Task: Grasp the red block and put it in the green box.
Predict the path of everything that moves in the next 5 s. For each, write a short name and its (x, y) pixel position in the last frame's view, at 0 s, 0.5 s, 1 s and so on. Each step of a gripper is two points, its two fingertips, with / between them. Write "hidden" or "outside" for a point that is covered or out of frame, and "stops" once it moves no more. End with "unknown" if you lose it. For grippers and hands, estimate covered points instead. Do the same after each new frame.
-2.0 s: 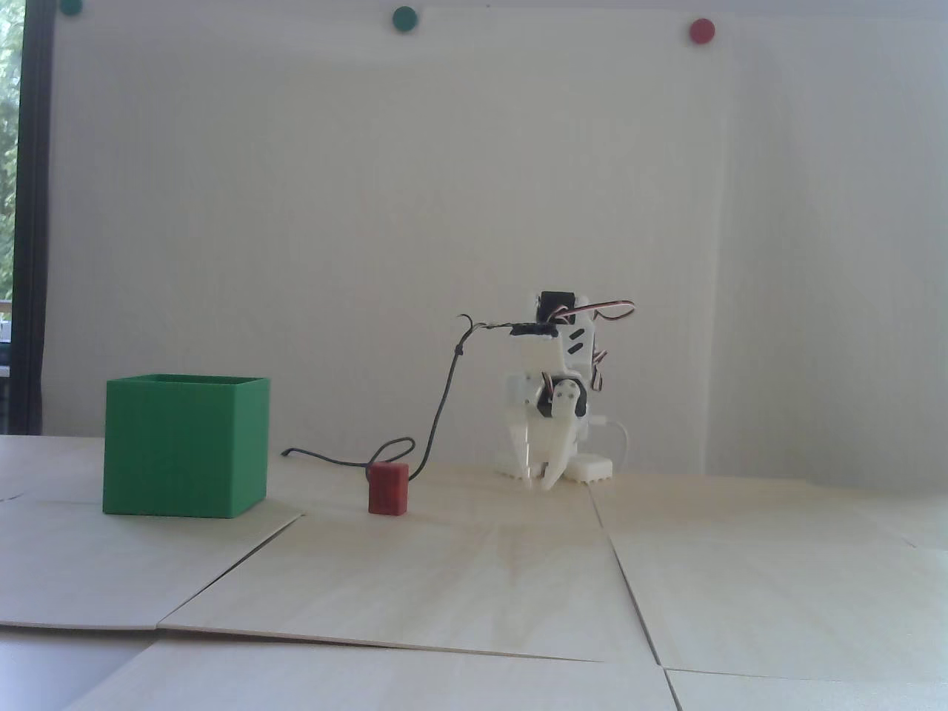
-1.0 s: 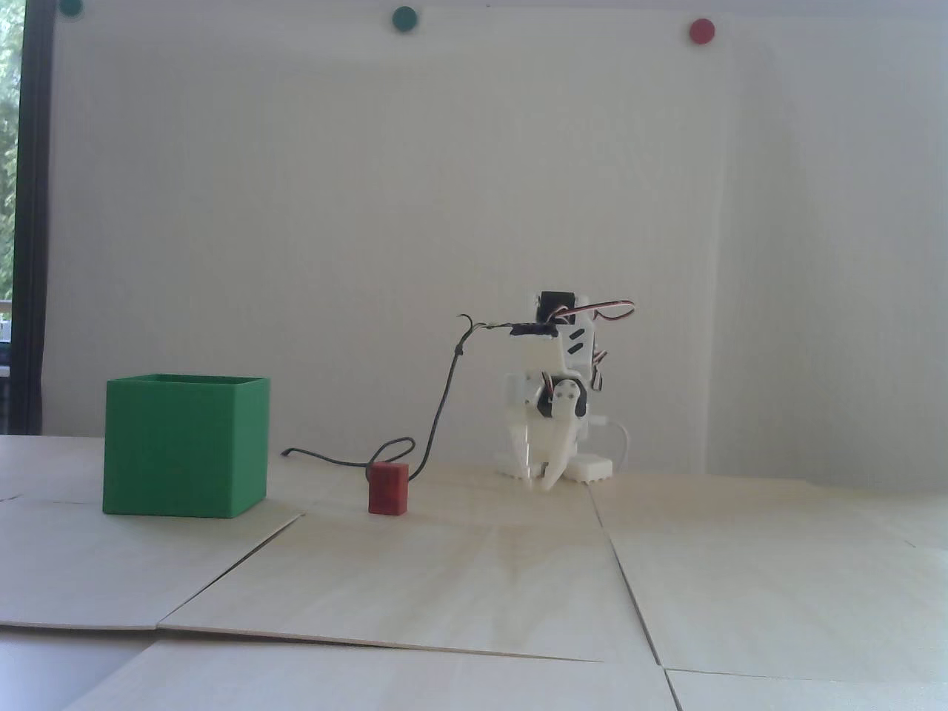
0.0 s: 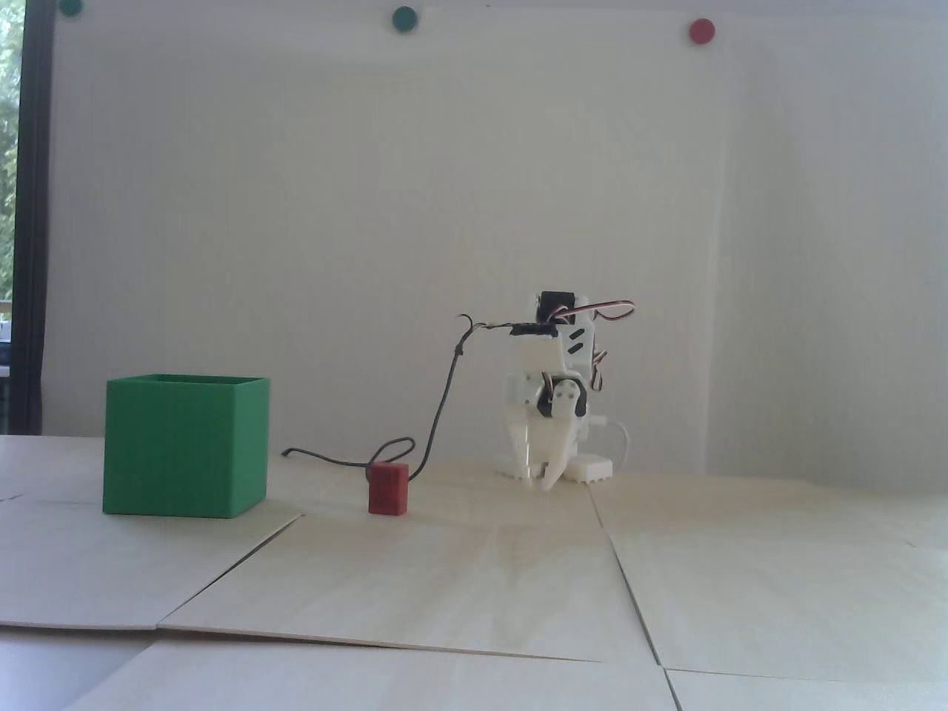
gripper: (536, 477)/(537, 477) (540, 477)/(540, 477) (542, 393)/(542, 392) (465, 359)/(465, 359) (339, 432)/(339, 432) (401, 444)/(401, 444) (431, 446)/(431, 446) (404, 446)/(426, 451) (374, 460)/(405, 467) (349, 498)/(376, 507) (349, 468)/(389, 476)

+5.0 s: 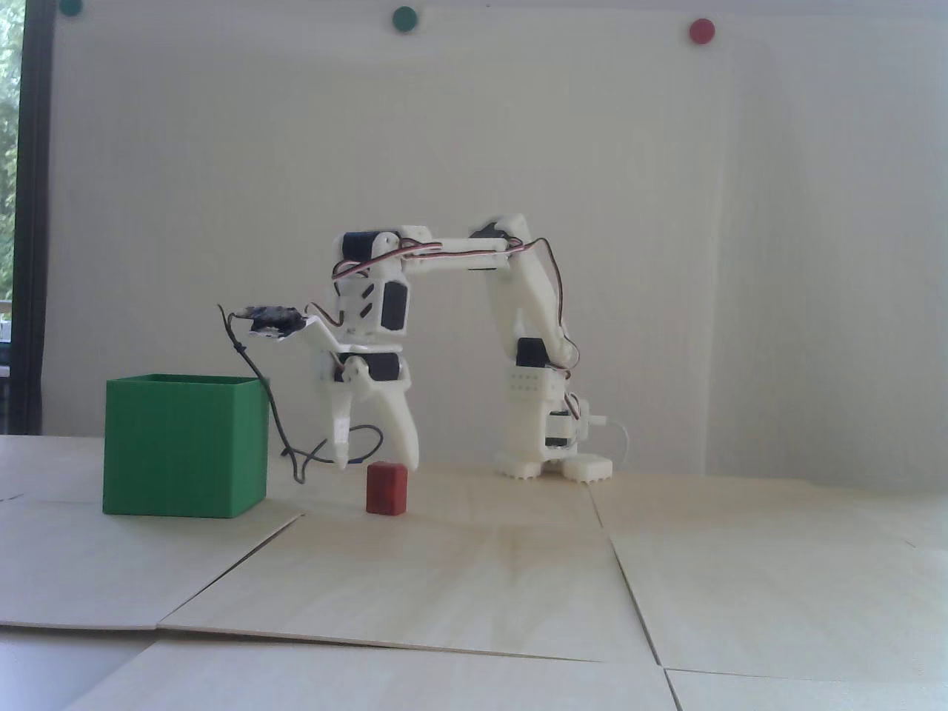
red block: (387, 489) (387, 489) (387, 489) (357, 440) (327, 391) (293, 341) (237, 283) (203, 299) (182, 308) hidden hidden
gripper: (349, 468)/(389, 476) (371, 471)/(416, 479) (389, 488)/(438, 498) (389, 489)/(406, 493) (370, 469)/(377, 470) (294, 330)/(296, 328) (239, 290)/(239, 286) (184, 304)/(184, 299) (204, 323)/(208, 307) (248, 350)/(248, 349) (314, 373)/(315, 373)

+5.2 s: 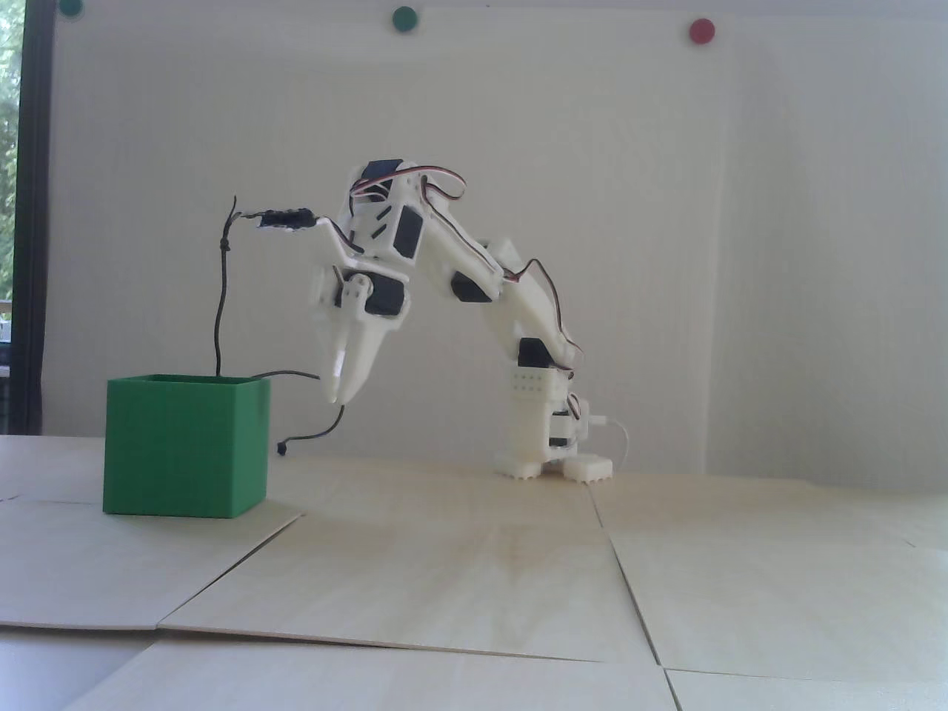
gripper: (346, 400)/(346, 400) (503, 364)/(503, 364) (514, 375)/(514, 375) (549, 396)/(550, 396) (545, 477)/(546, 477) stops

